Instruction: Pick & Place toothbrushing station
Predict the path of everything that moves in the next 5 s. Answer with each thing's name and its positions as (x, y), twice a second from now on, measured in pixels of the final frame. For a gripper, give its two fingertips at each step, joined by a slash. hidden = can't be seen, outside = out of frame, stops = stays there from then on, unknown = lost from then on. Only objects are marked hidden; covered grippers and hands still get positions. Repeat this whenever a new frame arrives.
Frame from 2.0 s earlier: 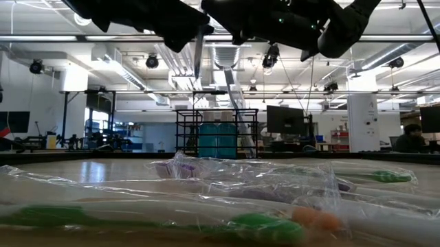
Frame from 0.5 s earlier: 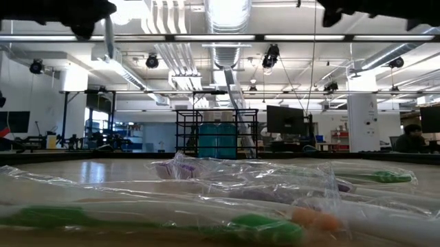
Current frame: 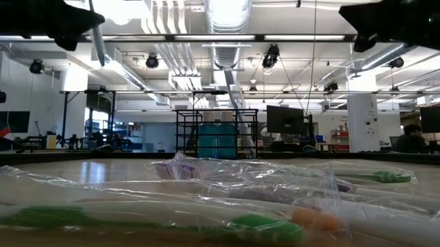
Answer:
wrapped blue and white toothbrush: (95, 21) (102, 35) (134, 19) (162, 21) (183, 49) (195, 66) (199, 82) (199, 103) (199, 111) stops
robot's left gripper: (103, 23)/(102, 22) (108, 35)/(108, 35) (119, 3)/(119, 2) (178, 16)/(178, 15) (197, 48)/(197, 48) (200, 57)/(200, 56) (204, 75)/(204, 75) (206, 103)/(206, 102) (206, 102)/(206, 102) (205, 98)/(204, 96) (170, 73)/(165, 66)
robot's right gripper: (340, 10)/(340, 10) (342, 27)/(342, 27) (341, 29)/(341, 29) (341, 32)/(341, 32) (340, 34)/(340, 34) (340, 34)/(340, 34) (339, 35)/(339, 35) stops

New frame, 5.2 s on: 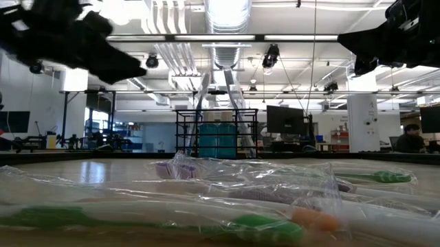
wrapped green and white toothbrush: (331, 174) (331, 174) (331, 174) (331, 174) (332, 174) (332, 174) (327, 164) (300, 115) (272, 65) (301, 32) (336, 9)
robot's left gripper: (144, 66)/(138, 58) (115, 69)/(114, 69) (113, 75)/(113, 75) (114, 75)/(113, 74) (115, 72)/(114, 71) (114, 74)/(114, 74) stops
robot's right gripper: (338, 38)/(338, 38) (333, 50)/(333, 50) (328, 53)/(328, 53) (322, 67)/(321, 67) (293, 83)/(294, 91) (269, 152)/(276, 154) (275, 180)/(279, 176) (273, 168)/(273, 168) (243, 73)/(243, 74) outside outside

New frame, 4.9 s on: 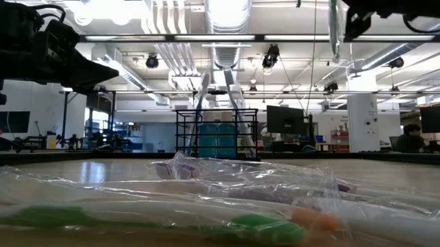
wrapped green and white toothbrush: (335, 8) (340, 10) (345, 12) (351, 14) (289, 10) (253, 35) (244, 60) (243, 84) (242, 102) (242, 110) (242, 108)
robot's right gripper: outside outside (362, 6)/(361, 6) outside/(351, 0) outside (248, 15)/(248, 15) (241, 44)/(241, 44) (239, 68)/(239, 68) (237, 89)/(237, 89) (236, 94)/(237, 94) (234, 62)/(240, 65)

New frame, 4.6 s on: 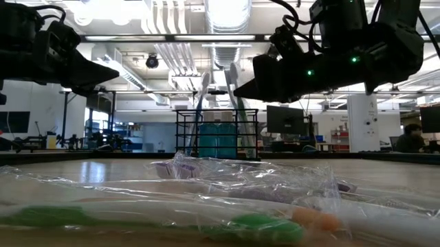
wrapped green and white toothbrush: (134, 220) (134, 220) (134, 220) (134, 220) (134, 220) (134, 220) (134, 220) (134, 220) (134, 220) (137, 217) (136, 195)
robot's right gripper: (235, 92)/(238, 93) (235, 59)/(242, 64) (255, 29)/(261, 33) (311, 5)/(311, 9) (325, 45)/(325, 45) (327, 36)/(327, 36) (251, 35)/(251, 35) (121, 47)/(126, 52) (48, 133)/(96, 141) (83, 190)/(109, 182) (117, 198)/(118, 197)

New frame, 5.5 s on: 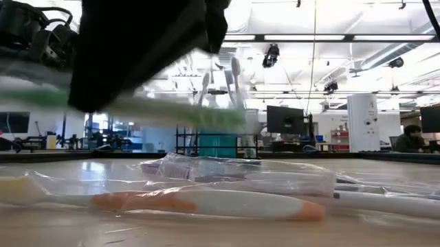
wrapped green and white toothbrush: (110, 106) hidden hidden hidden hidden (338, 2) (297, 18) (256, 33) (225, 39) (198, 43) (198, 44)
robot's left gripper: (110, 85)/(110, 84) (109, 75)/(108, 74) (111, 64)/(110, 63) (111, 67)/(110, 67) (111, 67)/(110, 67) (111, 67)/(110, 67) (120, 61)/(120, 61) (150, 63)/(150, 62) (175, 47)/(172, 41) (192, 34)/(187, 26) (195, 23)/(187, 13)
robot's right gripper: (99, 96)/(101, 97) outside outside outside outside outside (306, 28)/(305, 28) (254, 36)/(253, 36) (216, 38)/(216, 39) (200, 48)/(200, 49) (199, 49)/(199, 50)

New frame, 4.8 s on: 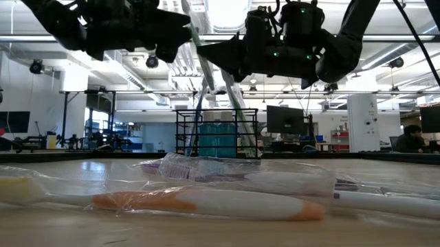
wrapped green and white toothbrush: (198, 44) (198, 44) (182, 44) (155, 45) (135, 61) (125, 59) (117, 53) (115, 45) (120, 24) (161, 51) (182, 80)
robot's left gripper: (193, 26)/(186, 16) (196, 24)/(191, 17) (192, 23)/(191, 22) (158, 18)/(157, 17) (129, 42)/(128, 41) (124, 49)/(123, 48) (114, 42)/(113, 41) (114, 41)/(113, 40) (121, 20)/(120, 19) (163, 37)/(163, 36) (185, 62)/(185, 61)
robot's right gripper: (200, 49)/(200, 50) (199, 50)/(200, 50) (200, 47)/(201, 50) (244, 25)/(242, 32) (312, 27)/(311, 28) (321, 25)/(321, 25) (338, 23)/(338, 23) (342, 27)/(342, 28) (342, 29)/(342, 29) (338, 36)/(338, 36) (336, 41)/(336, 41)

